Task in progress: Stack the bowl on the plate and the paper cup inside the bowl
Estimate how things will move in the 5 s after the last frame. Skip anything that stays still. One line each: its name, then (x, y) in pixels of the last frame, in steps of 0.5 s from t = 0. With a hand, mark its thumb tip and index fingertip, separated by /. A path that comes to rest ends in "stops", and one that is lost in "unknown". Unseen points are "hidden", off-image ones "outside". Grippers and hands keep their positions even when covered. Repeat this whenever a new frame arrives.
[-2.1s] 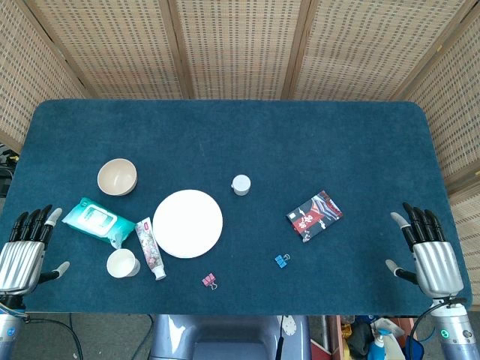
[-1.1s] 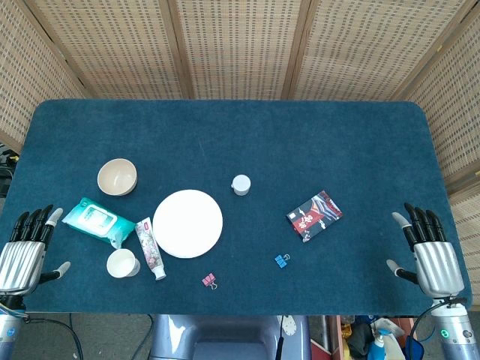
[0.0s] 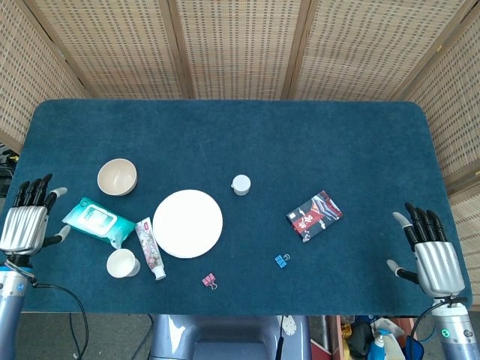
beige bowl: (117, 177) (117, 177) (117, 177) (117, 177) (117, 175) (119, 167) (157, 179) (185, 201) (186, 214) (183, 218) (183, 222)
left robot hand: (69, 227)/(65, 190) (75, 204)/(77, 180) (94, 198)/(97, 179) (103, 199)/(105, 183) (110, 193)/(112, 183) (110, 184)/(112, 177) (144, 196)/(146, 189) (169, 218)/(173, 211) (170, 230)/(175, 223) (169, 232)/(173, 226) (167, 237)/(179, 209)
right robot hand: (389, 261)/(394, 213) (390, 260)/(397, 212) (394, 259)/(403, 210) (396, 258)/(405, 209) (397, 257)/(407, 209) (397, 257)/(408, 209) (397, 258)/(408, 209) (398, 256)/(410, 209) (399, 256)/(412, 208) stops

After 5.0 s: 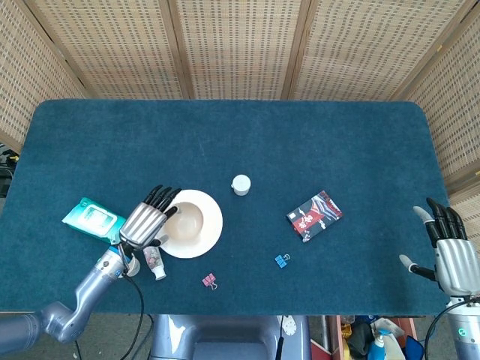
white paper cup: (123, 263) (123, 263) (123, 263) (123, 263) (123, 263) (123, 263) (123, 262) (121, 257) (127, 229) (158, 214) (176, 215)
left robot hand: (167, 237)/(179, 209) (146, 235)/(155, 209) (113, 272)/(120, 252) (94, 284)/(99, 272) (94, 280)/(100, 269) (101, 278)/(107, 267) (107, 276)/(113, 267) (111, 272)/(115, 264) (119, 246)/(122, 236) (147, 228)/(151, 220) (167, 229)/(171, 220)

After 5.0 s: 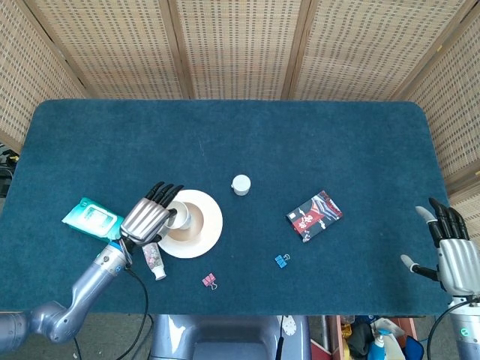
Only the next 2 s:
left robot hand: (167, 229)/(171, 220) (171, 232)/(176, 224) (173, 235)/(186, 207) (137, 222)/(149, 174) (79, 260)/(77, 212)
right robot hand: (402, 256)/(416, 207) (403, 255)/(419, 206) (405, 255)/(420, 206) (403, 256)/(417, 207) (395, 259)/(405, 210)

